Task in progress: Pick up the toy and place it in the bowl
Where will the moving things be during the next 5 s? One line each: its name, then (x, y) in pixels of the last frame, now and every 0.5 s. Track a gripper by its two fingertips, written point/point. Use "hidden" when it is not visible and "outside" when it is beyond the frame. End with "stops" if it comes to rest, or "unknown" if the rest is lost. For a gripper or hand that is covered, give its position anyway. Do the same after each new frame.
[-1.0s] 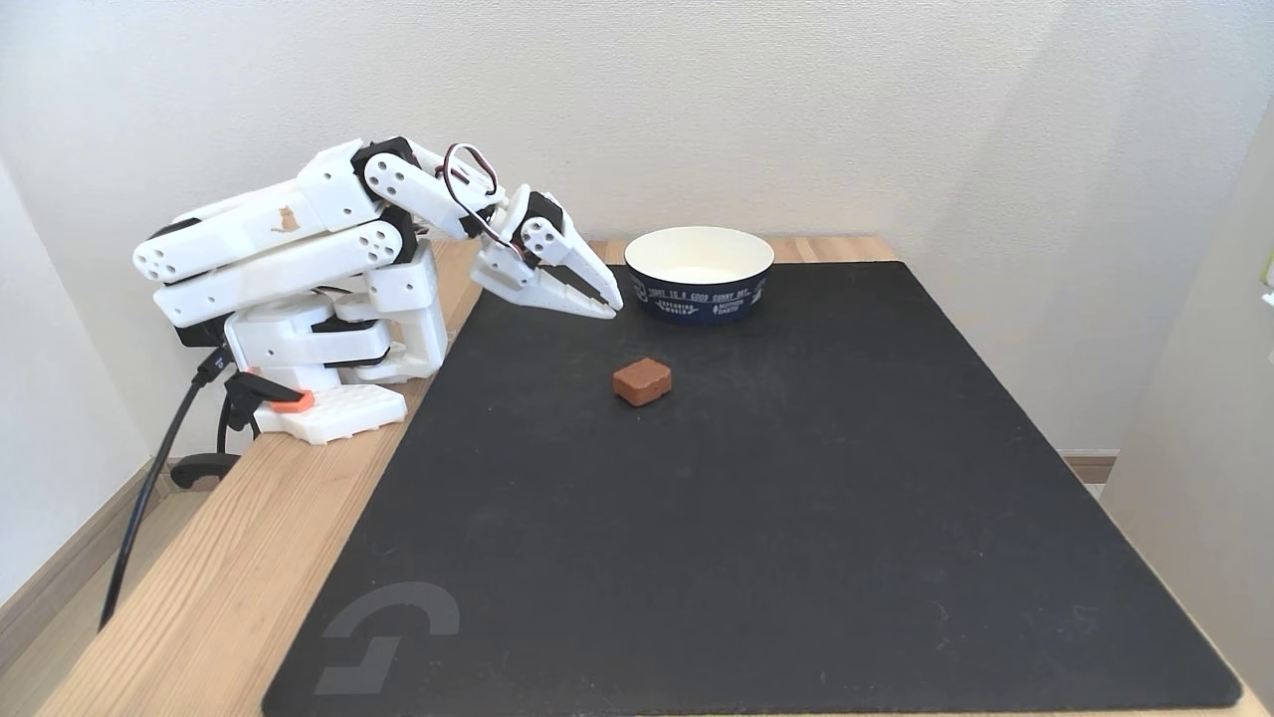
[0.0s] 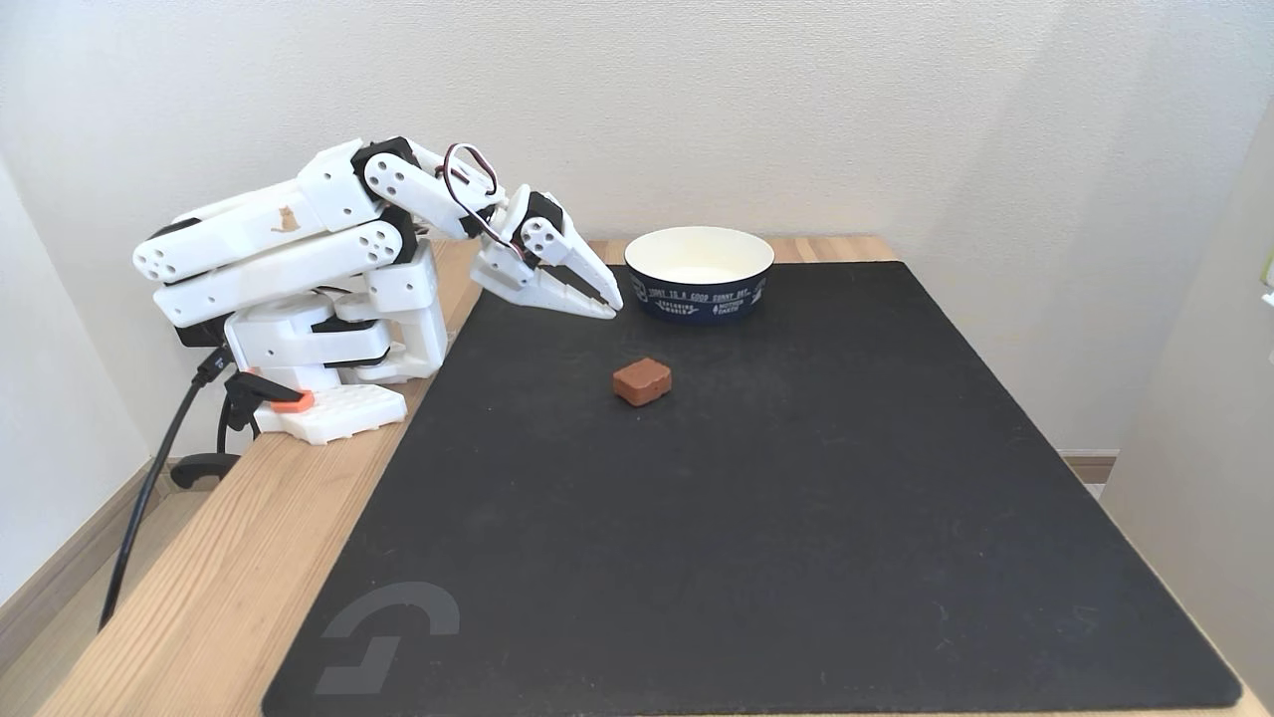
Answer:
brown toy block: (641, 382) (641, 382) (641, 382) (641, 382) (641, 382) (641, 382) (652, 341) (670, 272) (689, 203) (736, 241) (673, 277)
white robot gripper: (613, 315)/(621, 307) (613, 315)/(627, 303) (609, 323)/(659, 267) (619, 323)/(683, 311) (605, 368)/(665, 392) (617, 377)/(671, 402) (633, 345)/(683, 359) (653, 285)/(700, 280) (673, 225)/(717, 201) (723, 231)/(757, 169) (707, 231)/(713, 215)

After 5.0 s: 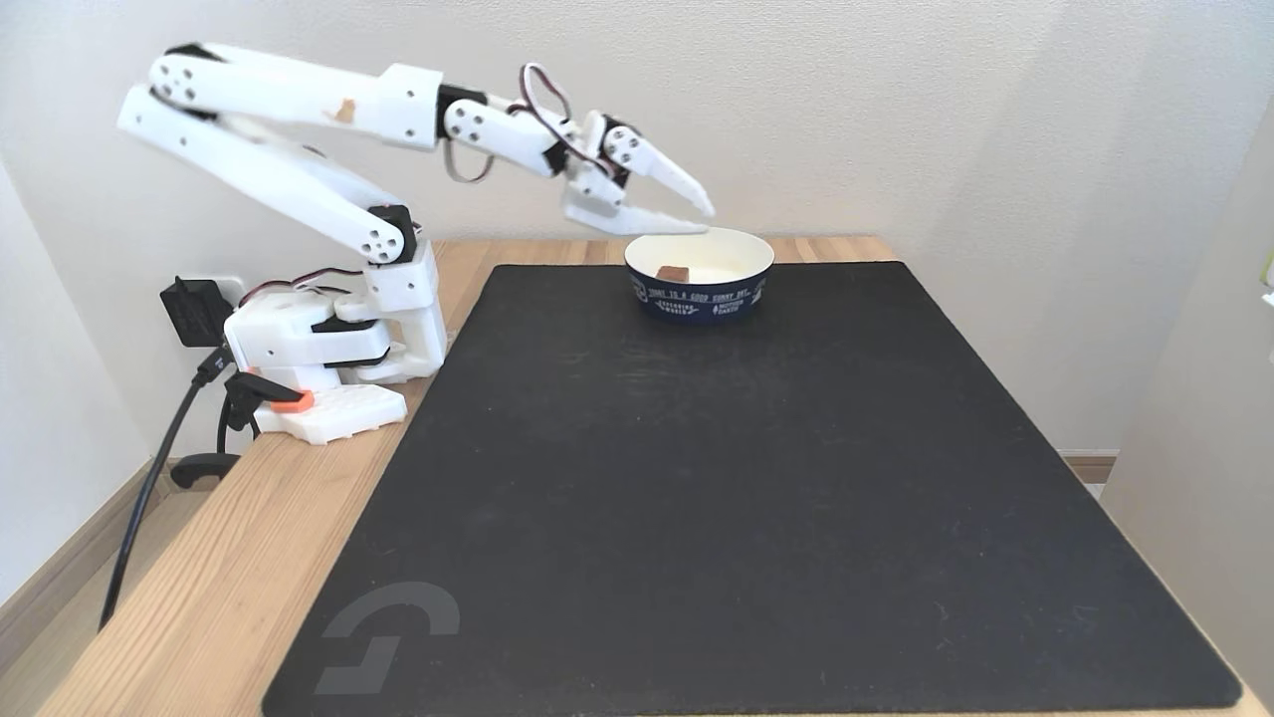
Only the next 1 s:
white robot gripper: (707, 231)/(713, 215) (641, 292)/(647, 282) (615, 318)/(621, 310)

